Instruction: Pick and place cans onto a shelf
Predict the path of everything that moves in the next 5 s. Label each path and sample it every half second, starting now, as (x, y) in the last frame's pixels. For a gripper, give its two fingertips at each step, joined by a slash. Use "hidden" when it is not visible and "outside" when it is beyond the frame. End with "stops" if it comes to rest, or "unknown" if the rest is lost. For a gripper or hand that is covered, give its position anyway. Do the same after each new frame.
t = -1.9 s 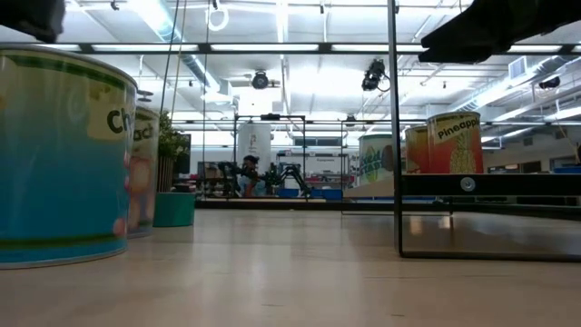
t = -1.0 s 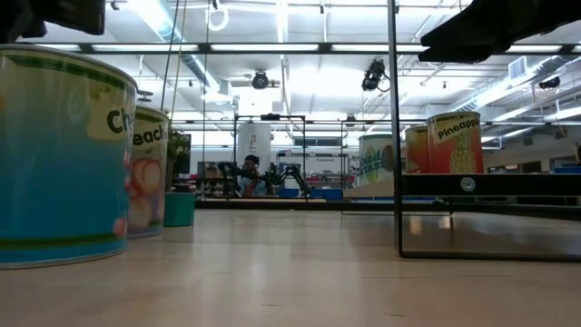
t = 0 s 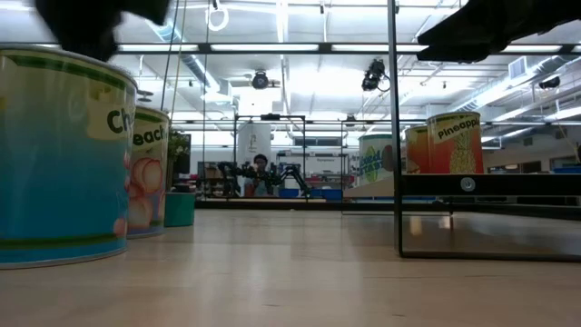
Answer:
green oranges can: hidden (255, 94) (340, 104) (373, 122) (399, 136) (402, 139) (405, 142) (407, 144) stops
robot's left gripper: (109, 109)/(107, 104) (257, 94)/(270, 77) (338, 103)/(357, 84) (380, 126)/(399, 111) (387, 117)/(405, 105) (385, 92)/(396, 86) (386, 86)/(394, 105) (384, 97)/(395, 115) (390, 81)/(405, 96) (360, 86)/(369, 96) (345, 124)/(353, 142)
robot's right gripper: (417, 42)/(417, 57) (417, 49)/(417, 62) (419, 48)/(419, 62) (424, 45)/(424, 58) (424, 45)/(425, 59) (424, 46)/(425, 59) (424, 43)/(424, 58) (424, 44)/(424, 58) (424, 44)/(424, 58) (429, 45)/(429, 57) (449, 79)/(457, 80)

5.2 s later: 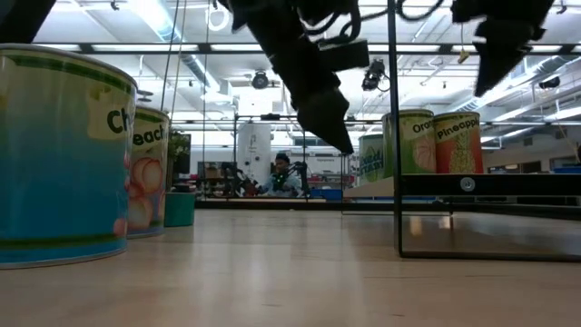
green oranges can: (409, 146) (407, 146) (405, 146) (405, 146) (402, 147) (394, 150) stops
red pineapple can: (455, 146) (453, 146) (450, 146) (449, 146) (448, 147) (442, 148) stops
robot's left gripper: (344, 137)/(351, 153) (348, 143)/(355, 156) (346, 135)/(353, 147) (376, 108)/(391, 114) (372, 109)/(389, 114) (358, 115)/(369, 123) (298, 98)/(293, 96) (157, 93)/(130, 62) (8, 29)/outside outside outside
robot's right gripper: (476, 96)/(488, 89) (489, 133)/(502, 129) (476, 128)/(489, 129) (468, 126)/(477, 123) (460, 147)/(477, 138) (462, 134)/(476, 128) (469, 76)/(470, 82) (465, 59)/(462, 64) (459, 58)/(457, 58) (439, 69)/(441, 61) (425, 69)/(428, 60)

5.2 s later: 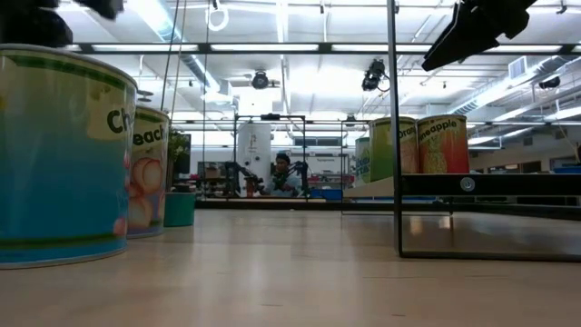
peaches can: (123, 172) (143, 172) (168, 174) (244, 130) (295, 110) (243, 185) (243, 191) (237, 194) (233, 183) (263, 123) (308, 44)
robot's left gripper: (20, 109)/outside (128, 159)/(99, 144) (181, 153)/(159, 136) (234, 121)/(220, 100) (320, 85)/(328, 60) (319, 105)/(323, 93) (263, 153)/(257, 145) (248, 171)/(235, 178) (236, 196)/(223, 206) (264, 131)/(257, 122) (304, 44)/(306, 58)
robot's right gripper: (424, 68)/(427, 59) (424, 67)/(426, 61) (423, 66)/(427, 63) (426, 67)/(428, 65) (430, 63)/(433, 63) (435, 50)/(436, 56) (431, 51)/(433, 57) (429, 58)/(431, 63) (426, 64)/(428, 70) (417, 51)/(409, 51) outside/(367, 12)

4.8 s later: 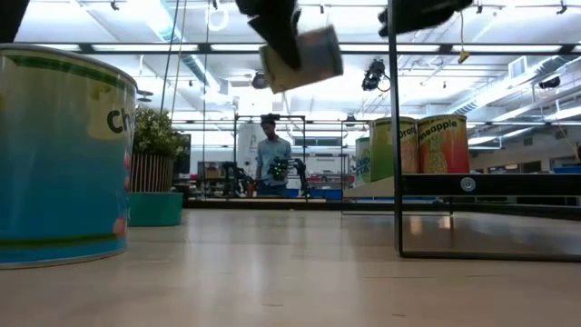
peaches can: (301, 59) (319, 21) (332, 10) (345, 7) (357, 3) hidden hidden hidden hidden hidden hidden
robot's left gripper: (302, 66)/(300, 71) (315, 19)/(322, 37) outside/(332, 11) outside outside (287, 34)/(304, 27) outside outside outside outside outside
robot's right gripper: (382, 21)/(382, 35) outside/(357, 2) outside outside outside outside outside outside outside outside outside

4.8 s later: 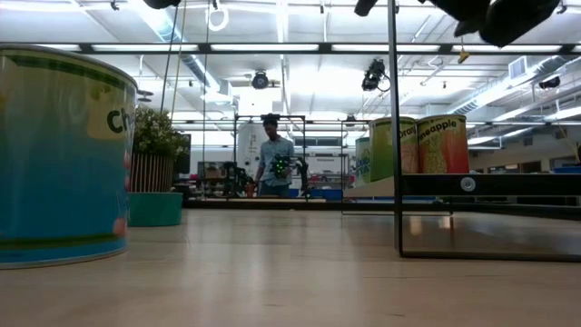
peaches can: hidden (340, 6) (359, 40) (384, 83) (408, 126) (413, 136) (421, 138) (437, 137) (446, 136) (457, 135) (459, 136)
robot's left gripper: outside outside (353, 102)/(367, 78) (391, 128)/(409, 107) (406, 139)/(432, 119) (380, 135)/(403, 134) (368, 128)/(403, 128) (393, 128)/(425, 118) (410, 139)/(447, 129) (446, 111)/(473, 84) (439, 101)/(467, 78)
robot's right gripper: outside outside outside/(420, 6) outside/(425, 2) outside/(422, 3) outside/(421, 3) outside/(421, 0) outside outside outside/(420, 1) (432, 19)/(419, 47)

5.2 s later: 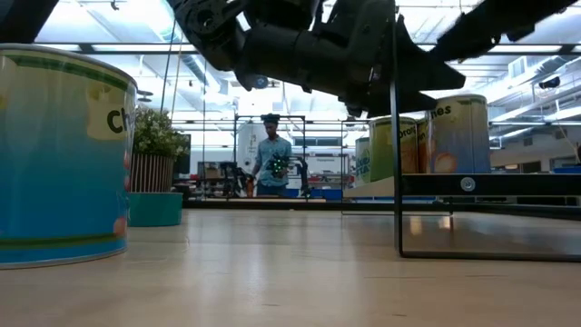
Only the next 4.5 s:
blue cherries can: (56, 156) (56, 156) (56, 156) (56, 156) (56, 156) (56, 156) (56, 156) (56, 156) (67, 158) (81, 161)
robot's left gripper: (439, 103)/(467, 79) (381, 98)/(406, 93) (347, 73)/(364, 58) (296, 70)/(293, 39) (196, 80)/outside (82, 24)/outside outside outside (57, 146)/(32, 127) (108, 151)/(99, 135)
robot's right gripper: (437, 41)/(422, 60) (433, 78)/(420, 77) (445, 114)/(432, 101) (452, 112)/(439, 100) (441, 55)/(430, 55) (435, 53)/(426, 49) (419, 58)/(416, 44) (408, 60)/(406, 45) stops

